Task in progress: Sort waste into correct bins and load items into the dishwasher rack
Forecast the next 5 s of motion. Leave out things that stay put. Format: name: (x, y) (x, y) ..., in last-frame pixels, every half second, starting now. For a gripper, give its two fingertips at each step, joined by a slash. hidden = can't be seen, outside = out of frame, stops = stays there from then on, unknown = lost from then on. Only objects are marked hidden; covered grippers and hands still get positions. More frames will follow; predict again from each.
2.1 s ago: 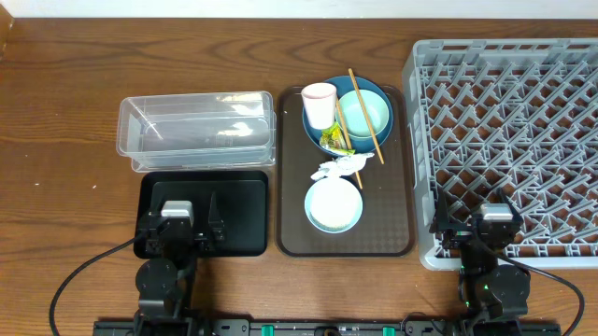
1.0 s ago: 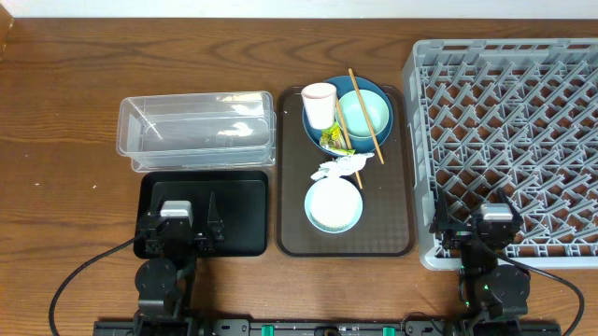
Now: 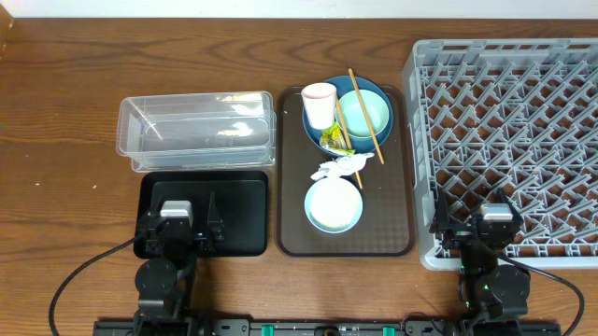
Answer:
left gripper: (152, 194)/(213, 193) (152, 194)/(213, 193) (152, 194)/(213, 193) (152, 194)/(213, 193) (159, 196)/(224, 197) (158, 192)/(231, 204) (215, 185)/(255, 204) (281, 177)/(284, 204) (321, 164)/(320, 203) (342, 156)/(336, 191) (347, 154)/(339, 186)

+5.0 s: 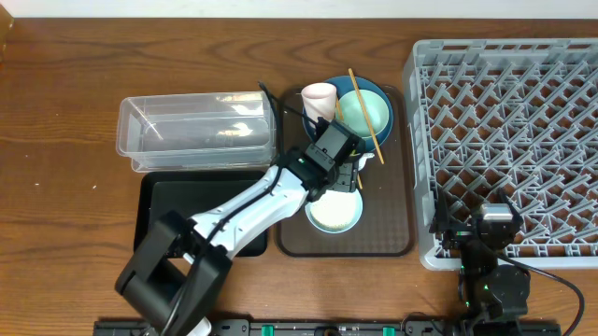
crumpled white napkin: (342, 166) (342, 167) (343, 168) (343, 169) (342, 166) hidden hidden hidden (235, 132) (232, 131) hidden
left gripper: (347, 154)/(339, 186) (344, 159)/(339, 181) (342, 166)/(339, 174) (342, 167)/(340, 172) (341, 163)/(339, 169) (289, 145)/(290, 149) (237, 127)/(241, 130) (225, 126)/(231, 128) (224, 129)/(231, 132) (207, 121)/(250, 131) (221, 125)/(262, 140)

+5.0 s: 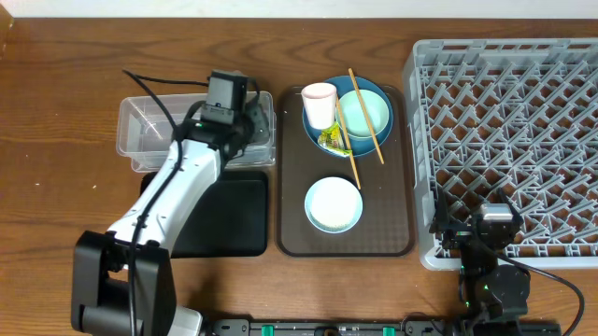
left gripper: (221, 125)/(262, 140) (228, 128)/(265, 149) (239, 122)/(267, 147) (252, 114)/(270, 141) (294, 112)/(305, 144) (304, 118)/(316, 147) (314, 124)/(327, 151) (323, 131)/(338, 154) (330, 135)/(340, 151) (332, 139)/(337, 146) (316, 136)/(321, 142)

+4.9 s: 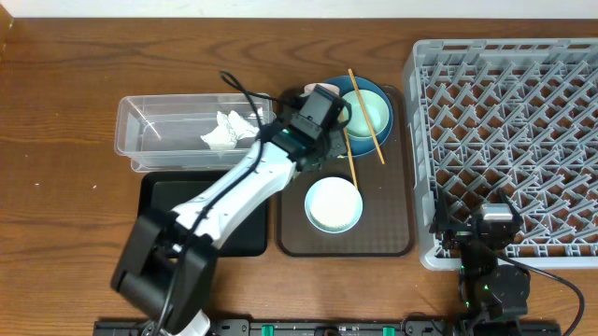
pink cup: (321, 105) (318, 108) (317, 114) (320, 124) stops
left gripper: (329, 137)/(334, 144) (266, 131)/(271, 137) (212, 128)/(217, 132) (195, 130)/(208, 132) (197, 129)/(229, 138) (276, 149)/(276, 187) (335, 167)/(327, 206) (349, 180)/(339, 217) (351, 186)/(349, 221) (352, 191)/(360, 226) (347, 195)/(362, 229)

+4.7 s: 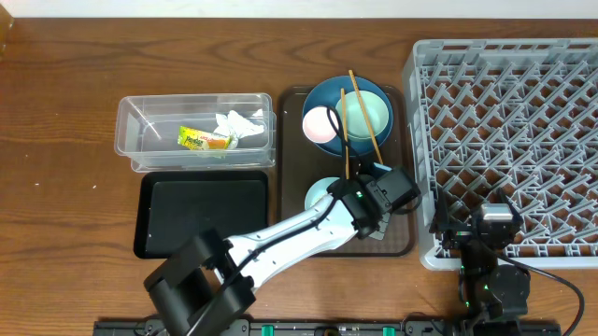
light blue rice bowl: (333, 204) (326, 204) (320, 203) (313, 203) (311, 199) (311, 199) (311, 199) (310, 198) (307, 198) (303, 200) (285, 197)
left gripper: (353, 193)/(364, 228) (343, 196)/(360, 230) (333, 199)/(356, 231) (323, 202)/(351, 233) (327, 194)/(353, 220) (327, 194)/(355, 221) (324, 199)/(350, 225) (324, 203)/(343, 222) (323, 206)/(334, 218) (321, 209)/(328, 216) (304, 205)/(310, 212)

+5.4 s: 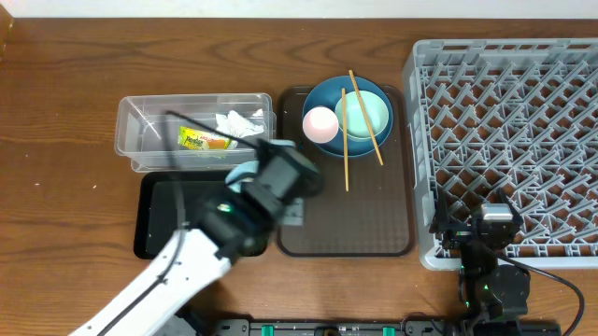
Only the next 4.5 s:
light blue rice bowl: (253, 189) (220, 201) (214, 198) (215, 191) (218, 190) (224, 194) (224, 194) (222, 197) (220, 200) (237, 203)
left gripper: (273, 194)/(278, 202) (235, 186)/(239, 192) (220, 181)/(224, 183) (211, 177)/(215, 174) (207, 177)/(211, 171) (210, 180)/(214, 174) (210, 180)/(214, 174) (208, 183)/(211, 177) (205, 186)/(209, 180) (225, 192)/(228, 186)

